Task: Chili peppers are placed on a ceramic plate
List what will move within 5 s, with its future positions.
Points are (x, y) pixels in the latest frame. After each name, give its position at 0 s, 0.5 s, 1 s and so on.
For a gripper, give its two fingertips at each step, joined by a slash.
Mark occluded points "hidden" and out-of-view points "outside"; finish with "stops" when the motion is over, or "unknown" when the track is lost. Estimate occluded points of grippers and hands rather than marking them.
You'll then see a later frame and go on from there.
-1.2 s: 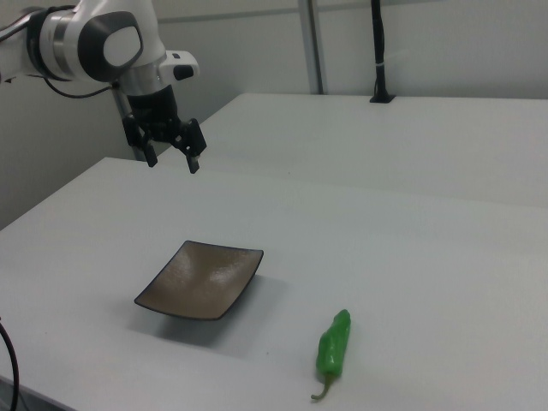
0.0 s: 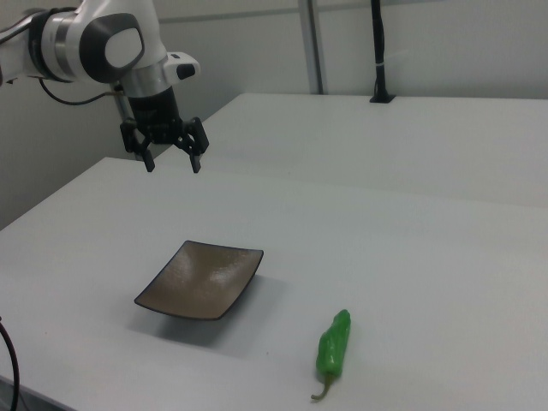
green chili pepper: (333, 349) (333, 349) (333, 349) (333, 349) (333, 349) (333, 349) (333, 349) (324, 333) (310, 310) (297, 286) (261, 267)
gripper: (196, 171)/(154, 170) (210, 181)/(165, 181) (264, 200)/(218, 197) (310, 245)/(262, 236) (343, 289)/(295, 280) (351, 320)/(305, 312) (353, 342)/(308, 334) (350, 351)/(315, 345) (341, 351)/(322, 347) (315, 298)/(295, 295) (265, 248)/(246, 247)

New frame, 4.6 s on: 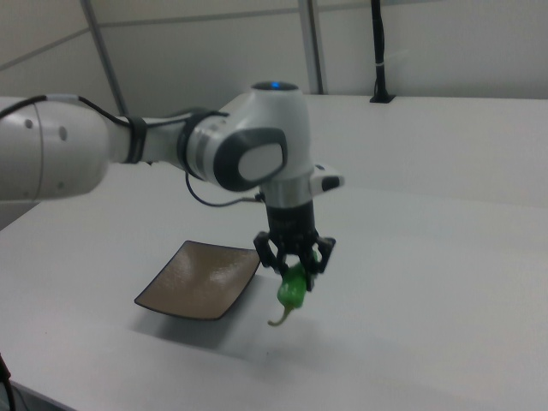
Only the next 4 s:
green chili pepper: (295, 283) (257, 265) (219, 247) (213, 251) (217, 262) stops
gripper: (311, 290)/(291, 288) (260, 245)/(240, 244) (226, 243)/(209, 242) (227, 261)/(211, 258) (226, 264)/(212, 261) (234, 261)/(201, 253) (216, 228)/(182, 221) (176, 183)/(139, 179) (166, 169)/(129, 165)

